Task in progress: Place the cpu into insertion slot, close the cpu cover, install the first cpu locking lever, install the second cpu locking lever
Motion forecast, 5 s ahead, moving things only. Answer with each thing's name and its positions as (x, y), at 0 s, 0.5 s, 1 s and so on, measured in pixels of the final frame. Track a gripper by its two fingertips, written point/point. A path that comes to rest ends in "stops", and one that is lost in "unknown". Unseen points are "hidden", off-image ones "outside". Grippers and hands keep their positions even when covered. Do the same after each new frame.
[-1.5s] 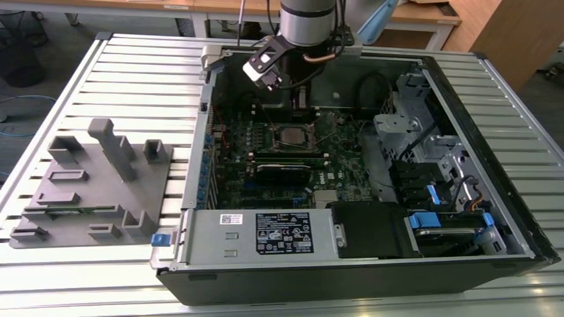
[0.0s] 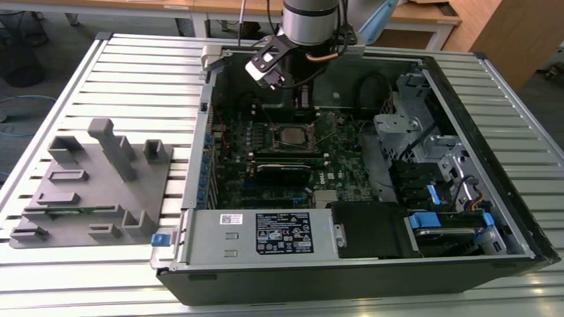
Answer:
gripper: (299, 130)/(299, 130) (299, 129)/(299, 129) (299, 129)/(299, 128) (299, 128)/(299, 128) (299, 128)/(299, 128) (300, 126)/(300, 126) (300, 124)/(300, 124) (300, 123)/(300, 123) (300, 123)/(300, 123) (304, 123)/(304, 123) (309, 123)/(309, 123)

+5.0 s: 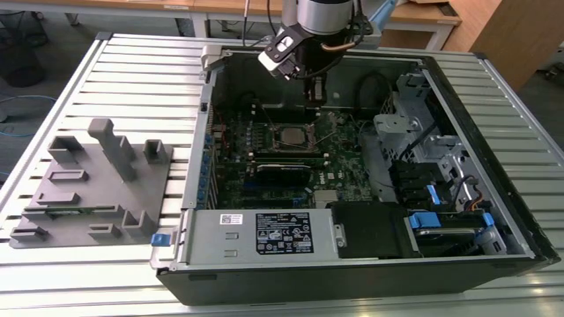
gripper: (309, 123)/(309, 123) (315, 124)/(315, 123) (321, 124)/(321, 124) (327, 124)/(327, 124) (332, 124)/(332, 124) (337, 124)/(337, 124) (342, 124)/(342, 124) (345, 124)/(345, 124) stops

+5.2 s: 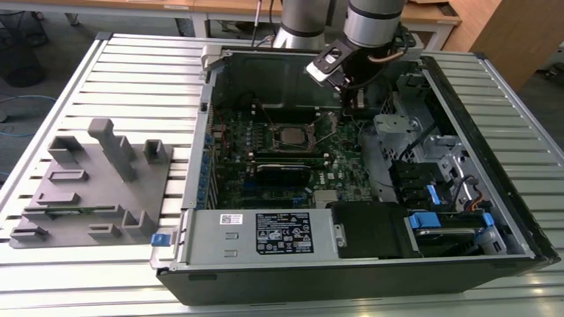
metal CPU socket cover: (324, 129) (324, 128) (324, 128) (323, 128) (319, 127) (313, 126) (300, 127) (292, 136) stops
gripper: (344, 128)/(344, 128) (343, 131)/(343, 131) (343, 131)/(343, 131) (340, 131)/(339, 131) (332, 131)/(332, 131) (323, 131)/(323, 131) (315, 131)/(315, 131) (312, 131)/(312, 131) stops

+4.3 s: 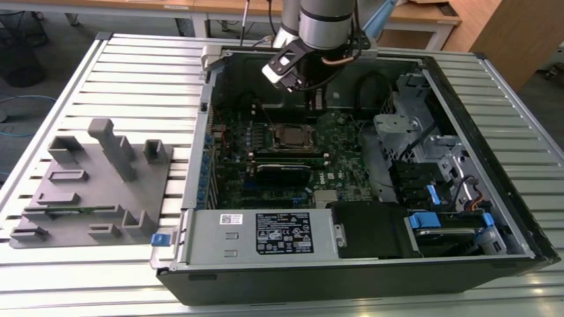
gripper: (310, 131)/(310, 131) (310, 131)/(310, 131) (310, 131)/(310, 131) (310, 131)/(310, 131) (307, 132)/(307, 132) (303, 132)/(303, 132) (296, 133)/(296, 133) (293, 134)/(293, 133) stops

